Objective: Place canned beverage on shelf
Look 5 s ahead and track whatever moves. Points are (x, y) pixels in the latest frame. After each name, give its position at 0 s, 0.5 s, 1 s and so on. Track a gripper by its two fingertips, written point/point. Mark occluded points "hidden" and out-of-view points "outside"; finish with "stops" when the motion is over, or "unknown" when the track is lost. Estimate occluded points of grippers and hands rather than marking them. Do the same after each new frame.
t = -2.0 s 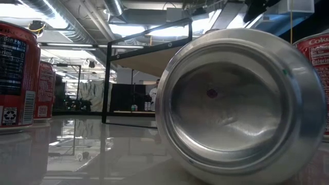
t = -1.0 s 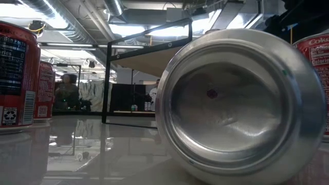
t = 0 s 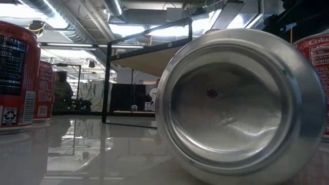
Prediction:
silver Diet Coke can: hidden hidden (159, 22) (160, 32) (161, 36) stops
robot's left gripper: outside (135, 11)/outside (160, 28)/(169, 13) (163, 40)/(172, 27) (158, 42)/(167, 29) stops

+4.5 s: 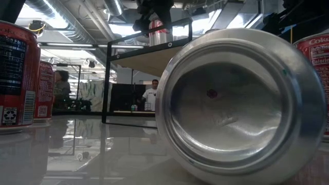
robot's left gripper: (159, 42)/(169, 28) (158, 42)/(170, 29) (158, 42)/(170, 29) (158, 42)/(170, 29) (158, 42)/(170, 28) (159, 42)/(174, 24) (161, 40)/(172, 22) (158, 28)/(167, 8) (140, 8)/outside (138, 35)/(142, 18) (148, 48)/(155, 34)

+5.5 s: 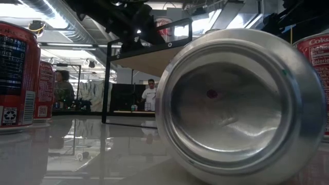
silver Diet Coke can: (162, 36) (163, 38) (165, 38) (176, 41) (183, 44) (183, 49) stops
robot's left gripper: (156, 58)/(166, 47) (158, 54)/(168, 45) (161, 52)/(170, 43) (173, 54)/(182, 46) (180, 55)/(189, 47) (180, 62)/(189, 56) (180, 63)/(189, 56) (180, 63)/(189, 56) (179, 64)/(190, 55) (177, 48)/(188, 38) (170, 36)/(178, 24)
robot's right gripper: (280, 26)/(257, 39) (279, 26)/(257, 39) (279, 26)/(257, 39) (279, 26)/(257, 39) (279, 27)/(257, 39) (278, 26)/(256, 39) (278, 26)/(256, 39) (278, 26)/(256, 39) (278, 26)/(256, 39) (277, 21)/(255, 35) (285, 11)/(259, 32)

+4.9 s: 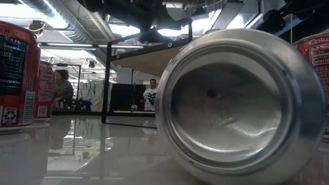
red Coca-Cola can: (318, 87) (318, 87) (318, 87) (318, 87) (318, 87) (318, 87) (318, 87) (318, 87) (316, 87) (306, 89) (299, 87)
robot's left gripper: (172, 39)/(181, 28) (163, 21)/(169, 6) (155, 27)/(161, 14) (156, 24)/(160, 11) (156, 24)/(160, 11) (156, 24)/(160, 11) (156, 24)/(160, 11) (156, 25)/(160, 11) (156, 25)/(160, 11) (156, 25)/(160, 11) (156, 20)/(159, 5)
robot's right gripper: (286, 12)/(259, 32) outside/(258, 27) outside/(259, 17) outside/(268, 14) outside/(283, 28) outside/(287, 45) outside/(287, 67) outside/(292, 72) outside/(291, 74) (290, 69)/(283, 78) (277, 73)/(294, 82)

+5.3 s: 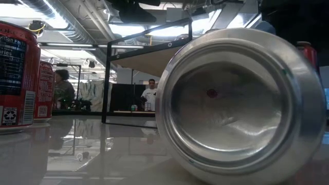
red Coca-Cola can: (300, 82) (298, 91) hidden hidden hidden hidden (306, 95) stops
robot's right gripper: (281, 63)/(301, 69) (278, 75)/(304, 77) (280, 82)/(307, 83) (279, 81)/(306, 84) (276, 81)/(309, 84) (289, 79)/(318, 80) (298, 37)/(296, 46) (320, 35)/(283, 45) outside/(280, 57) (323, 55)/(272, 58) (325, 58)/(272, 64)

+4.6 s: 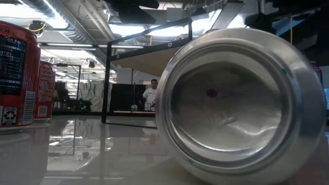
red Coca-Cola can: (306, 95) (306, 95) (306, 95) (306, 95) (308, 95) (312, 94) stops
robot's right gripper: (321, 56)/(271, 60) outside/(277, 71) (327, 83)/(280, 84) (324, 82)/(285, 84) (308, 80)/(297, 85) (297, 80)/(304, 85) (297, 80)/(304, 85) (296, 80)/(302, 85) (297, 79)/(297, 85) stops

